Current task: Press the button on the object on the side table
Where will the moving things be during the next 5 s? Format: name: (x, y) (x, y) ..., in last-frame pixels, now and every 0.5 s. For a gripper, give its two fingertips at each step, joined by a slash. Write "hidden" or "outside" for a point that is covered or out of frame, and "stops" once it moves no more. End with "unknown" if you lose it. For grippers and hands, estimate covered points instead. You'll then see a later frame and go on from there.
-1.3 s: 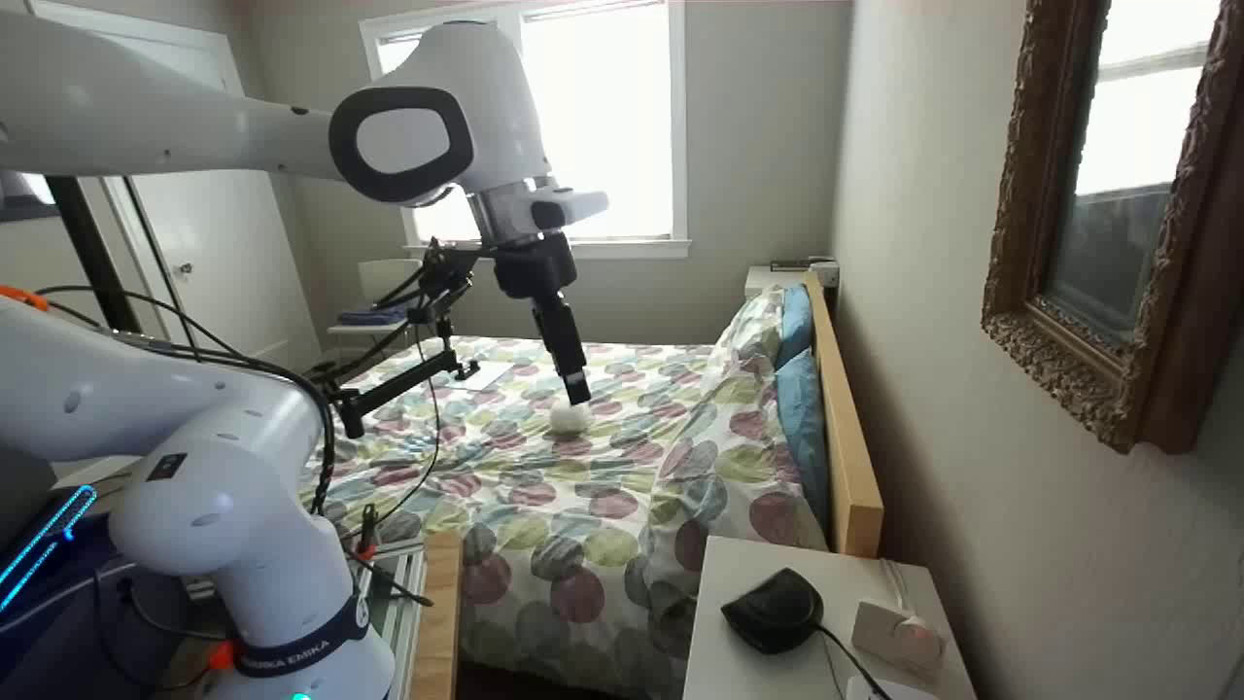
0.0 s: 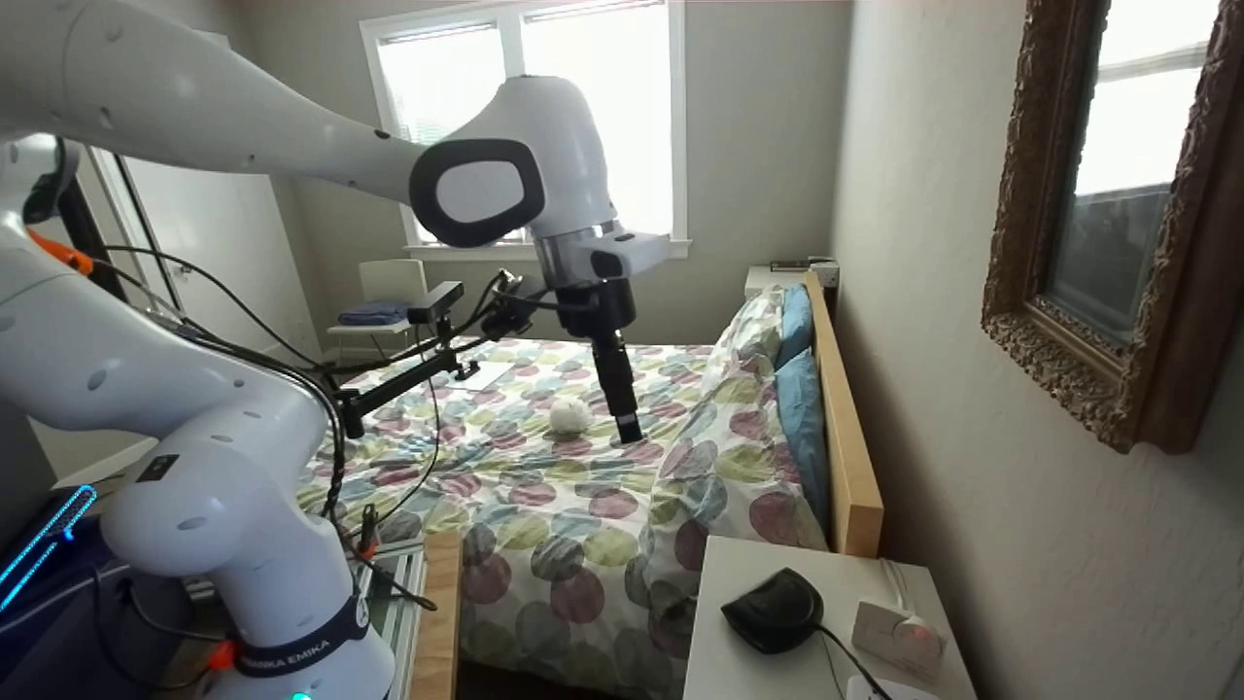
gripper: (634, 440)/(627, 406) (713, 466)/(708, 426) (770, 491)/(769, 452) (793, 508)/(796, 468) (796, 519)/(800, 479) (831, 546)/(838, 507) (865, 579)/(871, 540) (877, 607)/(884, 567) (883, 619)/(891, 582) (879, 631)/(890, 594) (875, 637)/(888, 602)

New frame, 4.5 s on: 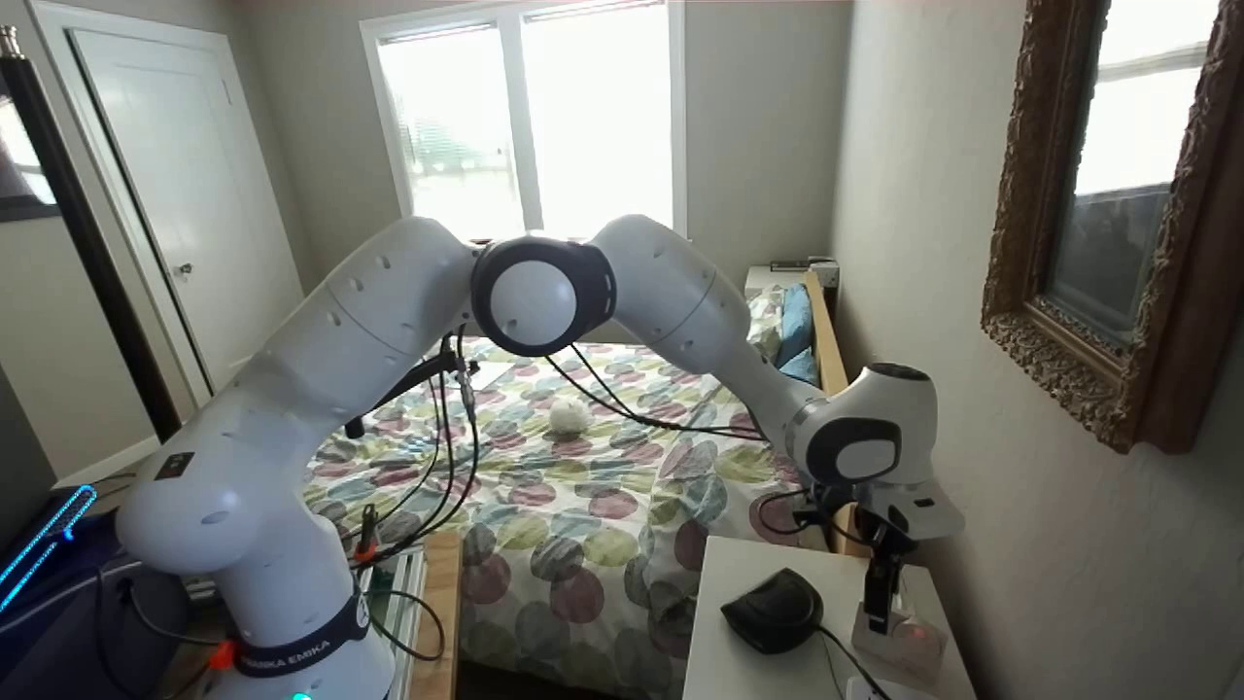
gripper: (879, 630)/(890, 593) (875, 637)/(889, 602) (867, 636)/(883, 602) (866, 634)/(881, 604) (864, 633)/(878, 601) (869, 631)/(879, 600) (874, 626)/(880, 600) (874, 631)/(884, 594) (864, 597)/(883, 562) (823, 549)/(861, 538) (792, 498)/(827, 493)

